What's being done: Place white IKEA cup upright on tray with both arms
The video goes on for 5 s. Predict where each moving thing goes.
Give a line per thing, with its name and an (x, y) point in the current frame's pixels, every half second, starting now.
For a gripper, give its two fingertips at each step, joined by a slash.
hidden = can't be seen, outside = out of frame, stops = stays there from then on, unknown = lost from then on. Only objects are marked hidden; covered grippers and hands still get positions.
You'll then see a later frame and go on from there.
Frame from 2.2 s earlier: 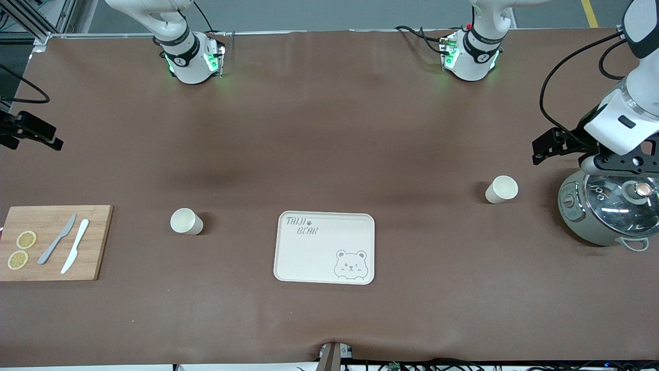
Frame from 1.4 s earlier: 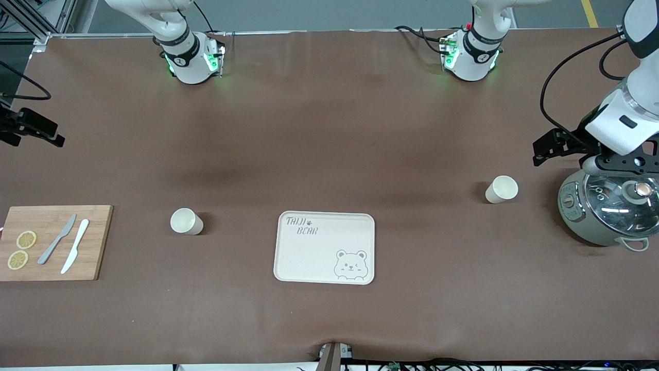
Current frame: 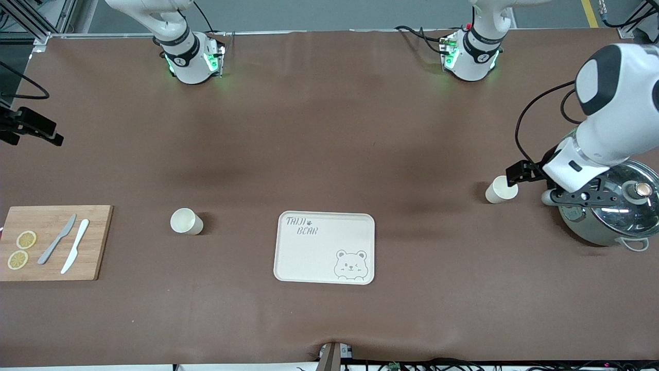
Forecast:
white cup: (501, 190) (501, 190) (501, 190) (501, 190) (502, 190) (503, 190) (503, 190) (490, 202) (477, 214) (462, 226) (430, 230)
robot's left gripper: (510, 184)/(546, 186) (502, 187)/(535, 189) (504, 185)/(534, 187) (504, 184)/(533, 186) (502, 188)/(530, 190) (505, 190)/(527, 192) (514, 193)/(516, 193) (517, 200)/(519, 200) (507, 211)/(508, 211) (475, 226)/(476, 225) (446, 230)/(447, 230)
robot's right gripper: (21, 142)/(61, 143) (21, 142)/(61, 143) (21, 142)/(61, 143) (21, 142)/(61, 143) (21, 142)/(61, 143) (21, 142)/(61, 143) (22, 144)/(63, 144) (38, 164)/(78, 165) (65, 195)/(103, 196) (97, 219)/(133, 220) (115, 221)/(149, 222)

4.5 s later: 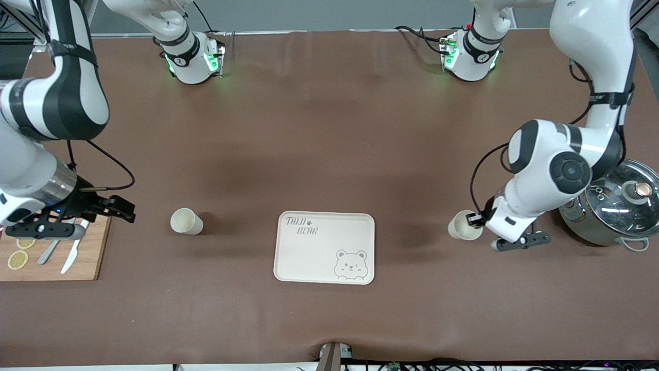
white cup: (464, 226) (432, 229) (401, 231) (375, 230) (360, 237) (356, 241) stops
robot's left gripper: (477, 225)/(478, 225) (448, 230)/(449, 230) (409, 226)/(410, 226) (378, 223)/(379, 222) (368, 232)/(369, 232) (363, 236)/(364, 235) (361, 236)/(362, 236) (362, 236)/(363, 235) (358, 239)/(367, 232) (351, 242)/(373, 226) (352, 241)/(375, 226)
robot's right gripper: (95, 219)/(131, 219) (114, 222)/(148, 222) (124, 217)/(155, 218) (131, 215)/(162, 216) (133, 217)/(163, 218) (140, 220)/(169, 221) (147, 222)/(176, 222) (152, 225)/(180, 225) (155, 227)/(183, 227) (160, 227)/(185, 227) (173, 228)/(178, 228)

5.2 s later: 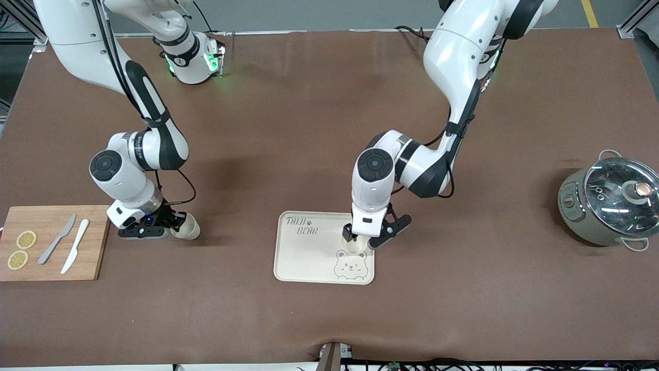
white cup: (184, 226) (184, 225) (194, 214) (233, 208) (270, 205) (294, 216) (296, 228) (295, 235) (295, 238) stops
robot's left gripper: (354, 238)/(378, 222) (361, 224)/(388, 207) (420, 232)/(451, 217) (510, 229)/(546, 221) (549, 205)/(586, 204) (535, 187)/(572, 186) (539, 167)/(576, 166) (551, 153)/(590, 153) (569, 152)/(611, 152) (578, 157)/(621, 156) (589, 157)/(632, 154)
robot's right gripper: (175, 229)/(176, 229) (175, 228)/(176, 228) (184, 217)/(186, 217) (221, 209)/(223, 209) (263, 203)/(264, 204) (291, 213)/(292, 213) (289, 228)/(290, 228) (288, 234)/(289, 234) (287, 237)/(288, 238) (287, 238)/(290, 239) (279, 235)/(298, 242)

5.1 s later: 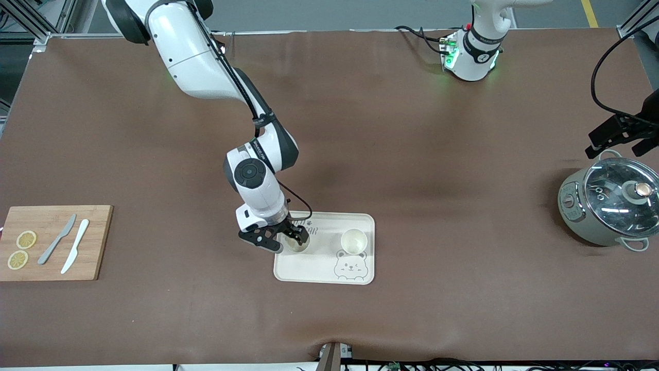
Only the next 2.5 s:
robot's right gripper: (277, 234)/(300, 242) (273, 227)/(299, 237) (237, 194)/(269, 203) (157, 173)/(194, 176) (78, 176)/(116, 178) (30, 168)/(68, 171)

